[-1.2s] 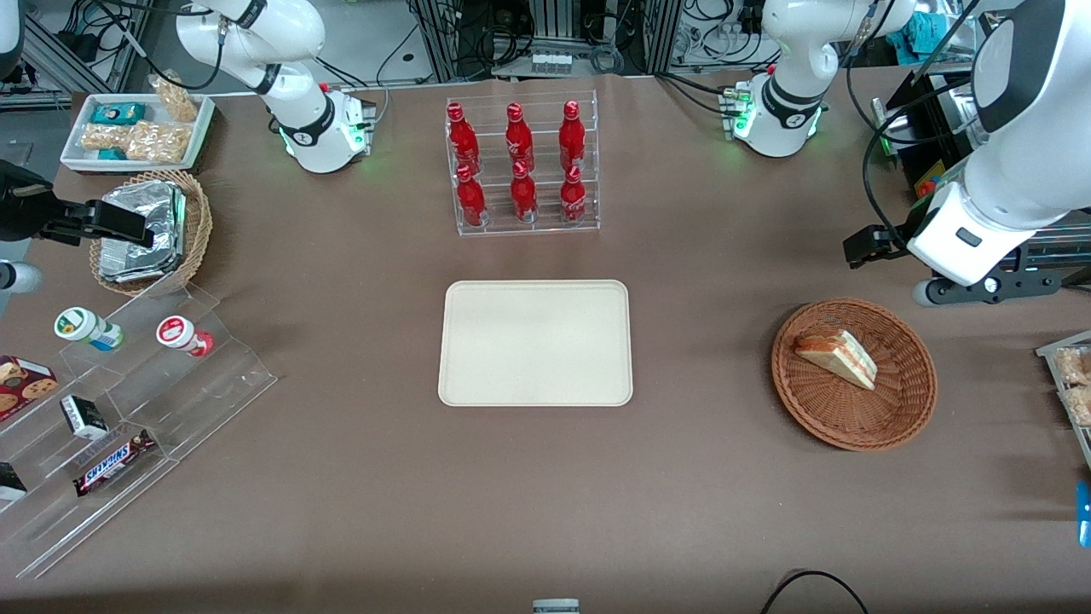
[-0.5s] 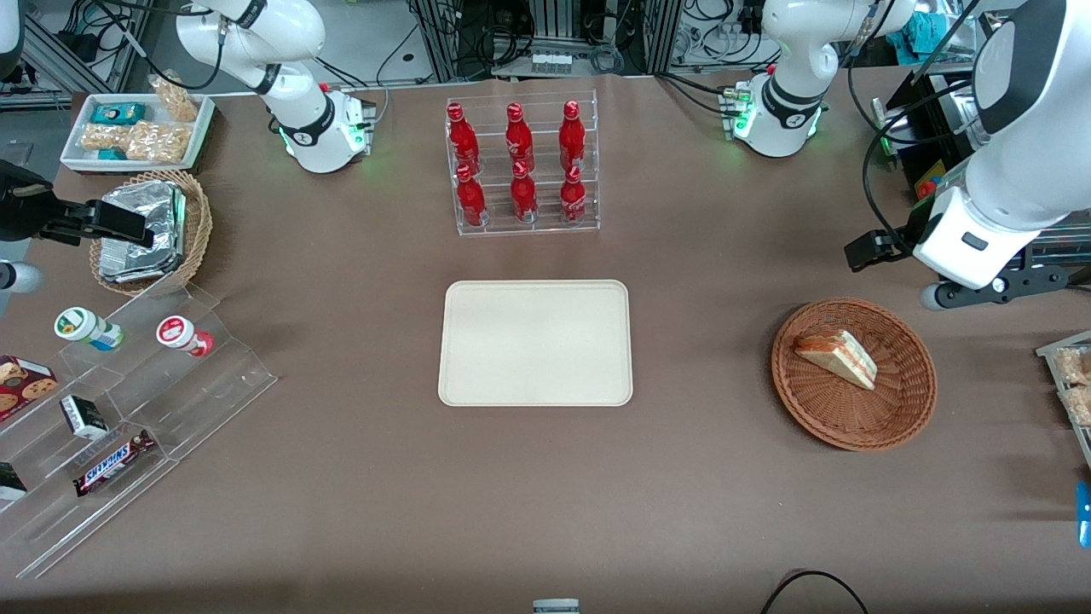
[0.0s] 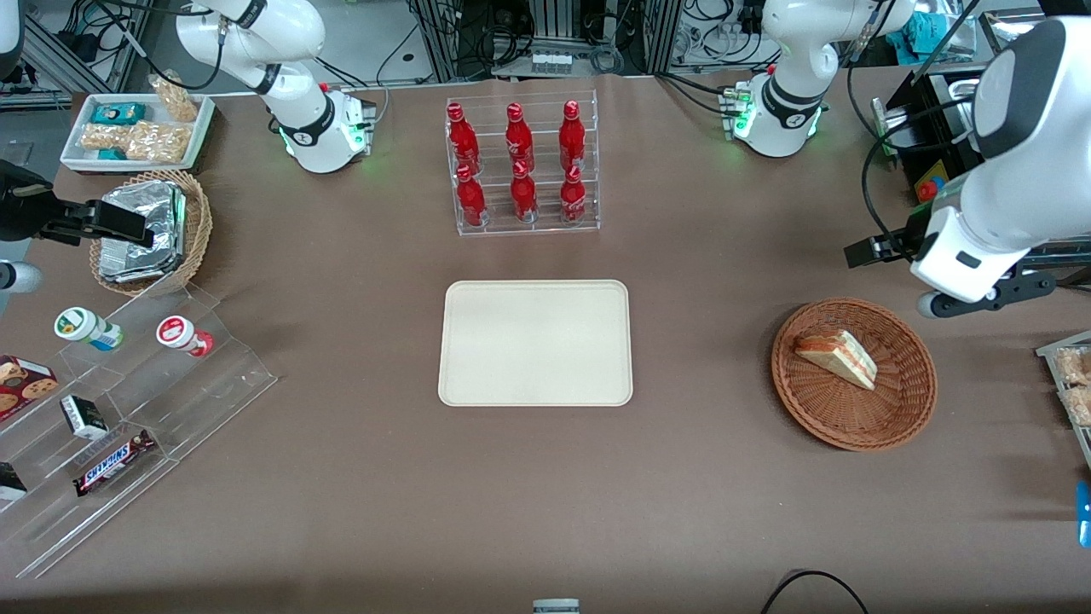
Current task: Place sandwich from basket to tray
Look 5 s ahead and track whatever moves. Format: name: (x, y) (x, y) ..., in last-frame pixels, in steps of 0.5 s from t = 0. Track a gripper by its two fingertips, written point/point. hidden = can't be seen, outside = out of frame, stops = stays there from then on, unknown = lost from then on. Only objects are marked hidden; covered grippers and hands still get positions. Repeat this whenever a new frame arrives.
triangular sandwich: (839, 356) (839, 356) (839, 356) (839, 356) (839, 356) (839, 356) (834, 369) (753, 361) (620, 331) (543, 324) (536, 326)
gripper: (857, 260)/(920, 244) (873, 313)/(928, 292) (846, 363)/(882, 331) (827, 364)/(858, 332) (823, 360)/(850, 328) (826, 358)/(841, 336) (835, 363)/(840, 356) (737, 348)/(743, 344) (607, 304)/(619, 302) (530, 299)/(544, 299) (526, 304)/(544, 304)

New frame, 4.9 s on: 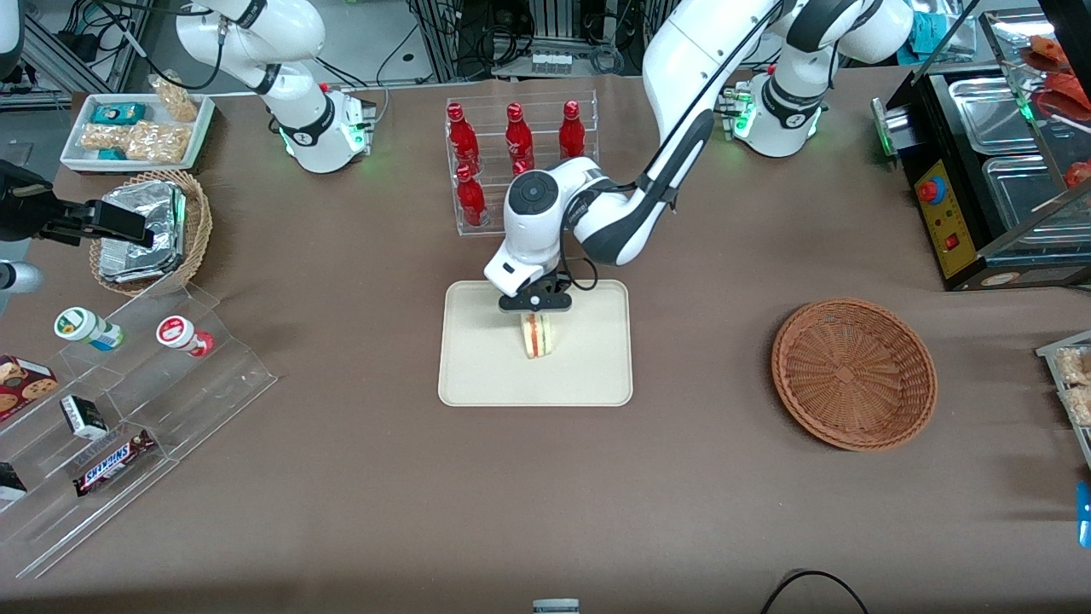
gripper: (525, 303)/(543, 302) (528, 307)/(551, 307) (525, 313)/(566, 312) (521, 310)/(566, 308) (549, 308)/(598, 300) (615, 298)/(668, 285) (752, 284)/(811, 271) (851, 234)/(915, 225) (867, 235)/(934, 225) (874, 247)/(943, 237) (872, 268)/(940, 257)

